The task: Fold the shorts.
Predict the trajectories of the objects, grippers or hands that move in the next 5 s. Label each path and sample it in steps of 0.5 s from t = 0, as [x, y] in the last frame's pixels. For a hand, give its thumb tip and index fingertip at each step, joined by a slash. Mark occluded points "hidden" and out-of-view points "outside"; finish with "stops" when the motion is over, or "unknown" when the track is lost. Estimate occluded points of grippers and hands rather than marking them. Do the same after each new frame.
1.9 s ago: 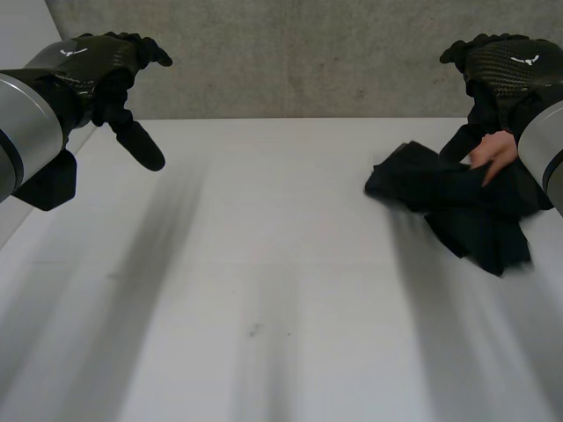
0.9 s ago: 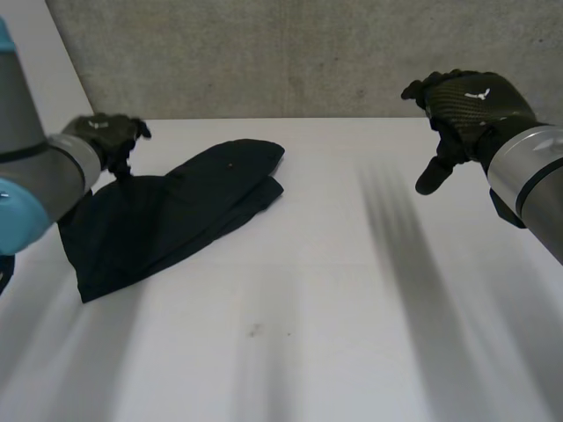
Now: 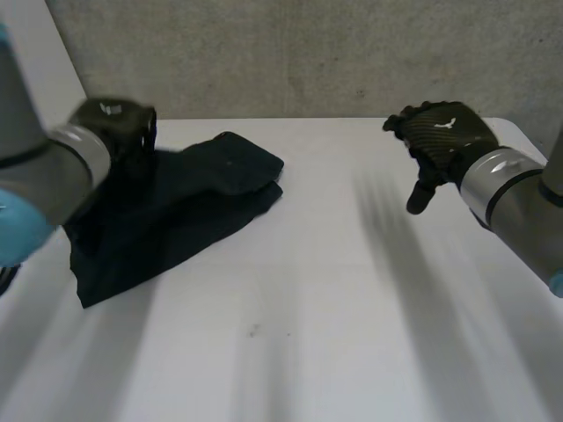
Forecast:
dark shorts: [163, 213] [160, 216] [175, 222] [216, 235] [257, 248] [267, 272] [267, 272] [267, 266] [271, 256] [279, 243] [289, 229]
left robot hand: [141, 180]/[148, 164] [153, 153]/[165, 134] [160, 134]/[174, 114] [158, 128]/[170, 110] [155, 122]/[166, 106] [204, 141]/[209, 67] [148, 281]/[180, 223] [158, 380]/[179, 334] [143, 343]/[161, 312] [154, 249]/[168, 226] [168, 203]/[179, 180]
right robot hand: [412, 209]/[385, 127] [313, 242]/[302, 162] [272, 244]/[269, 174] [320, 199]/[310, 152] [367, 154]/[351, 130] [363, 155]/[347, 86] [399, 302]/[373, 227] [390, 316]/[371, 277] [400, 312]/[384, 278] [408, 245]/[393, 218] [410, 204]/[396, 181]

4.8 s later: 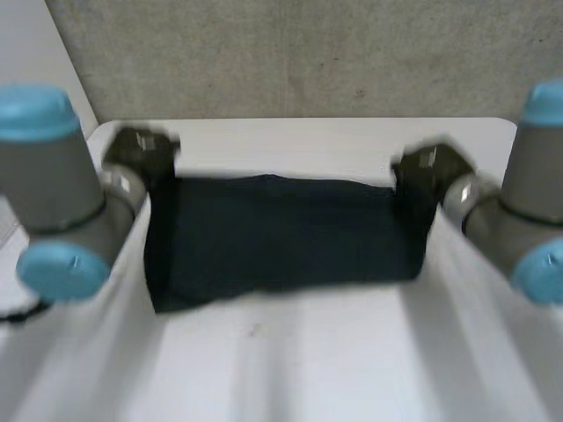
dark shorts: [283, 236] [298, 219] [313, 202] [325, 188] [325, 191] [312, 234] [315, 266] [319, 240] [318, 235] [330, 241] [375, 257]
left robot hand: [160, 193]/[172, 174] [180, 217]/[191, 190] [199, 240]/[211, 206] [214, 253]/[226, 220] [203, 229]/[211, 213] [142, 284]/[159, 260] [160, 263]/[186, 235] [224, 191]/[238, 172] [229, 222]/[243, 174] [219, 263]/[238, 183] [209, 247]/[231, 160]
right robot hand: [413, 204]/[398, 183] [407, 203]/[392, 179] [401, 203]/[385, 175] [396, 197]/[379, 169] [400, 200]/[384, 174] [434, 272]/[416, 241] [454, 271]/[435, 247] [417, 211]/[404, 192] [418, 241]/[407, 215] [446, 273]/[434, 241] [467, 250]/[452, 227]

